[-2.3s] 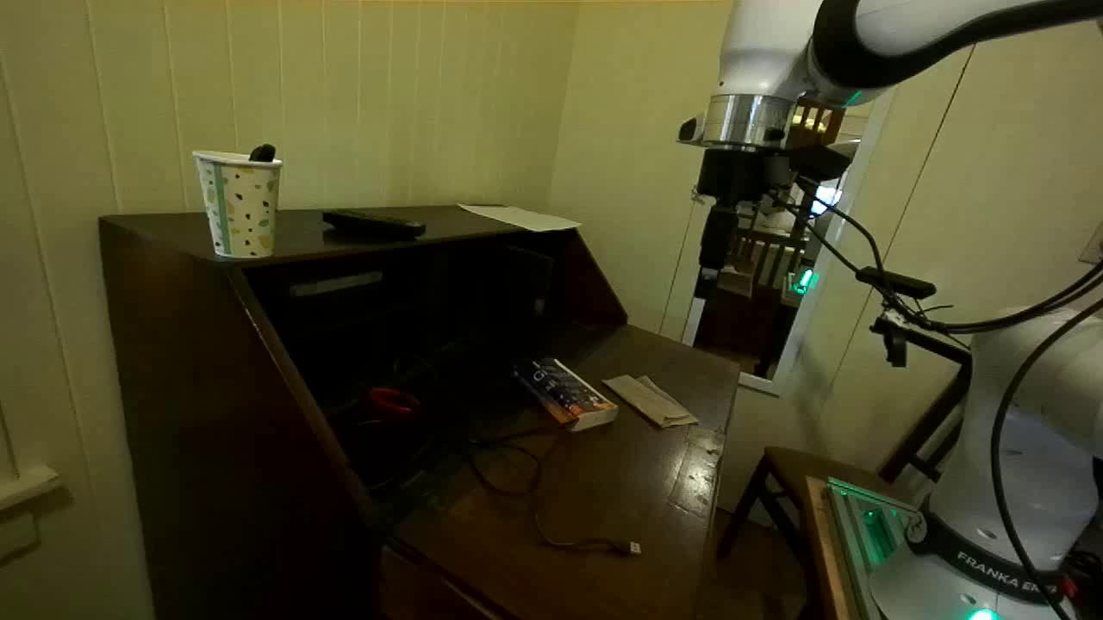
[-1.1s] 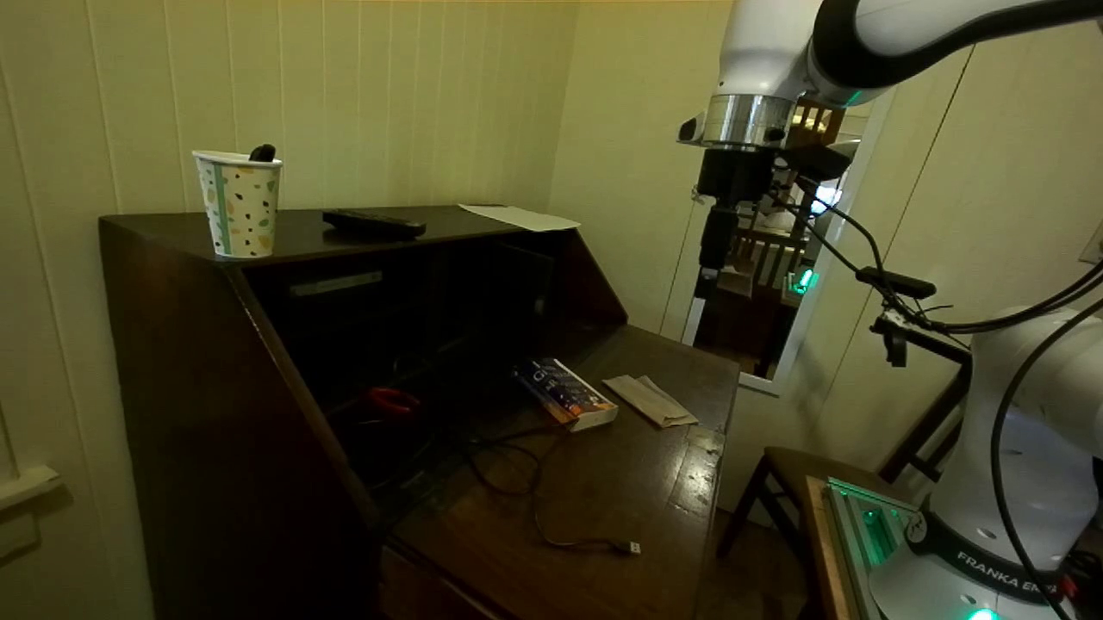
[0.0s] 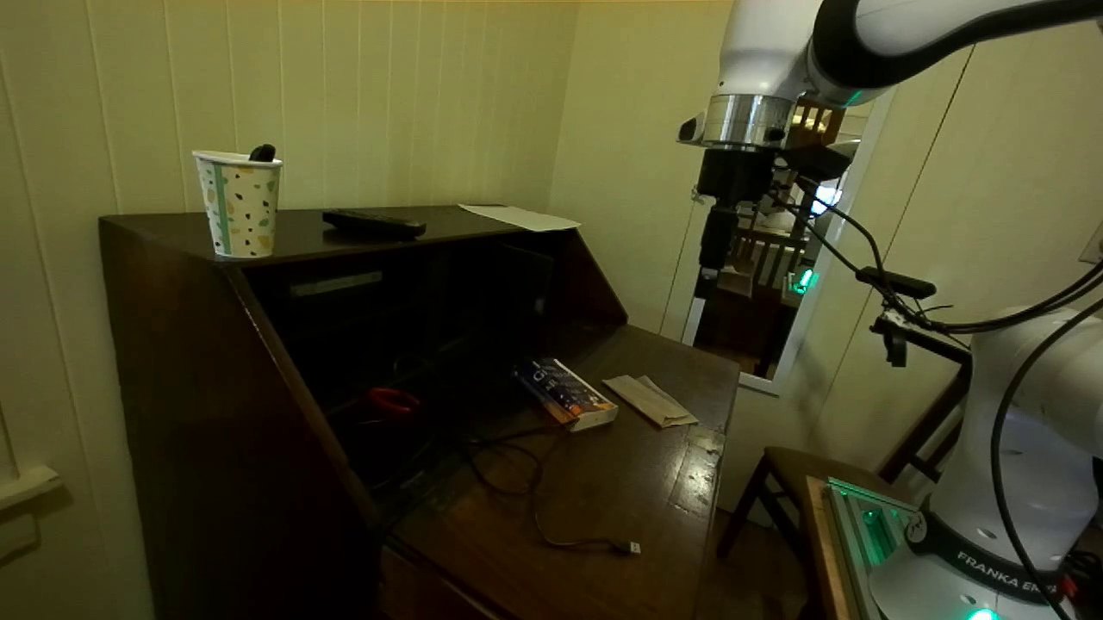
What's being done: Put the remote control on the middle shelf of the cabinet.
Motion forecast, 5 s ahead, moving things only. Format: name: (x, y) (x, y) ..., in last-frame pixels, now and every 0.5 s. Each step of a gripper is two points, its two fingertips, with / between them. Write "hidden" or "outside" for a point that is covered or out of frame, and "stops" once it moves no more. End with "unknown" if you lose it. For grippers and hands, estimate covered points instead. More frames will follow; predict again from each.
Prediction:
black two-finger gripper: (703, 298)/(708, 288) (703, 298)/(708, 288) (696, 299)/(702, 288) (669, 299)/(677, 289) (645, 298)/(655, 288) (642, 297)/(652, 286) (585, 249)/(601, 244) (534, 193)/(558, 193) (515, 173)/(542, 176) (474, 169)/(500, 174) (452, 179)/(471, 182)

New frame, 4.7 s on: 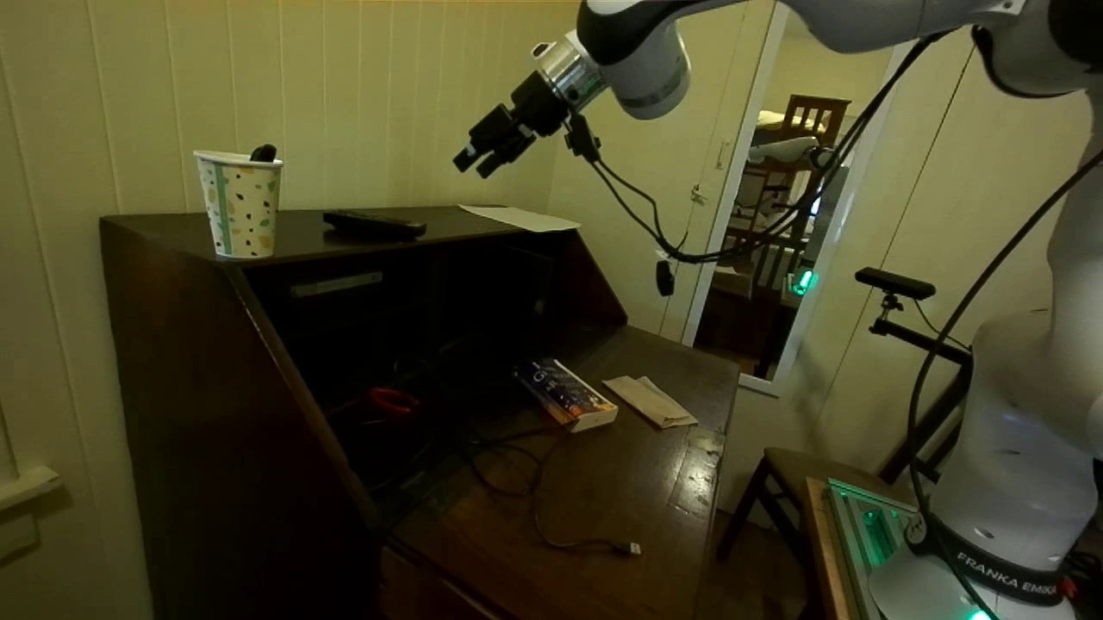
black remote control: (374, 224) (374, 224) (374, 224) (374, 224) (374, 224) (374, 224) (374, 224) (374, 224) (374, 224) (398, 186) (473, 155)
black two-finger gripper: (457, 167)/(481, 174) (450, 184)/(466, 185) (442, 201)/(452, 197) (424, 211)/(431, 202) (408, 210)/(414, 201) (401, 210)/(406, 202) (394, 219)/(400, 210) (399, 225)/(403, 217) (402, 226)/(405, 220) (427, 188)/(432, 183) (495, 154)/(507, 153)

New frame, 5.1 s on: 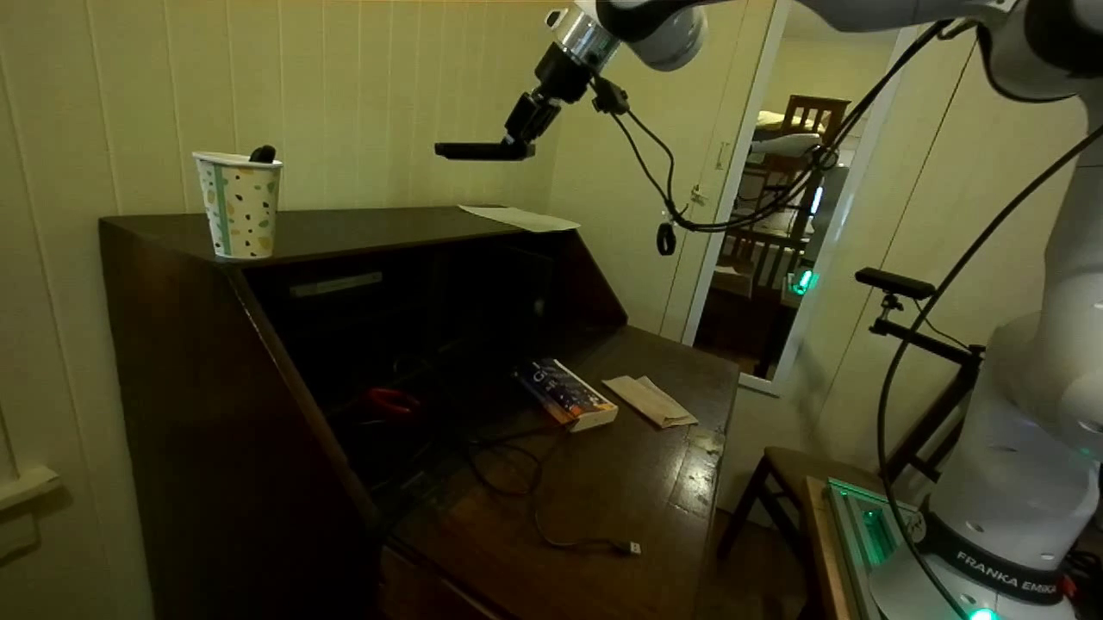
black remote control: (484, 152) (552, 189) (589, 257) (564, 290) (541, 302) (521, 303) (517, 300) (522, 303) (510, 319) (497, 320) (493, 322)
black two-finger gripper: (505, 150)/(519, 150) (566, 184)/(585, 184) (600, 253)/(615, 251) (578, 289)/(591, 286) (558, 299)/(570, 297) (538, 296)/(550, 297) (536, 292)/(547, 293) (541, 299)/(548, 296) (526, 319)/(533, 313) (513, 322)/(520, 317) (509, 324)/(516, 318)

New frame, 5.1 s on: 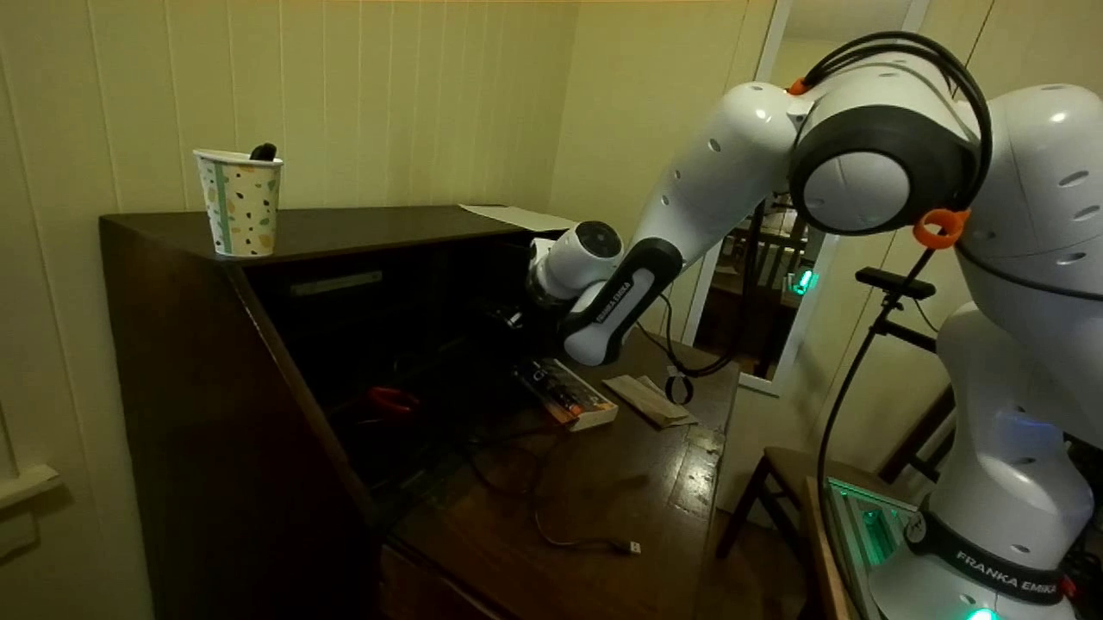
black remote control: (493, 322) (478, 320) (460, 313) (457, 319) (443, 322) (439, 315) (435, 317) stops
black two-finger gripper: (508, 324)/(515, 319) (494, 322)/(501, 317) (474, 313)/(481, 310) (473, 319)/(480, 315) (458, 322)/(465, 319) (453, 315)/(460, 311) (449, 317)/(456, 313) (446, 321)/(453, 316) (445, 323)/(454, 317) (445, 322)/(459, 313) (454, 309)/(471, 300)

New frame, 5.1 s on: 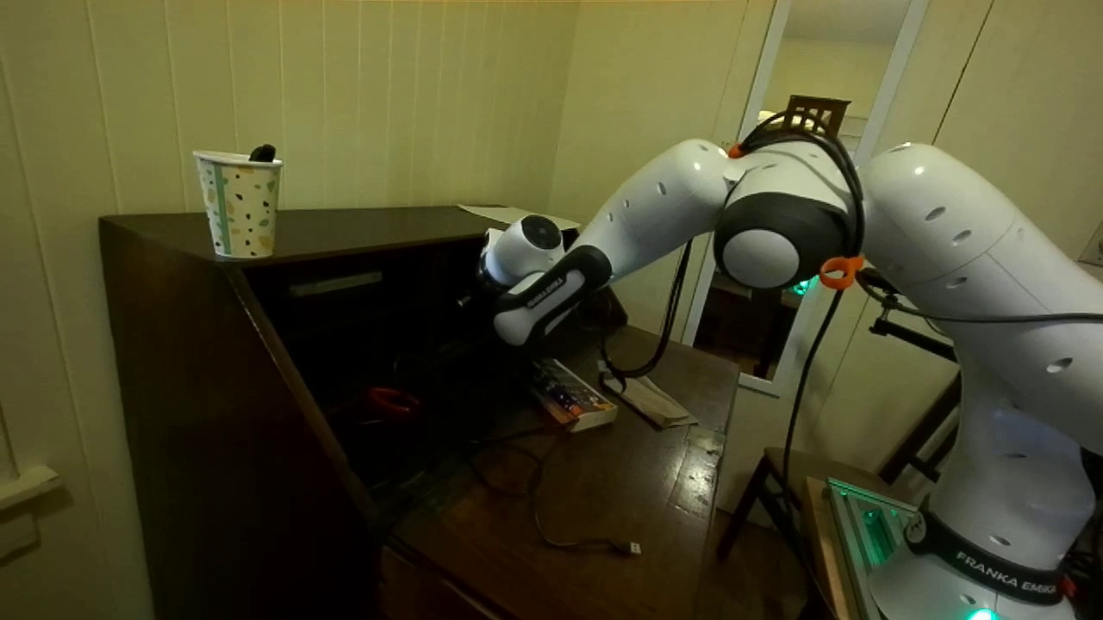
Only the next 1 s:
black two-finger gripper: (457, 305)/(474, 296) (497, 281)/(512, 273) (565, 265)/(574, 257)

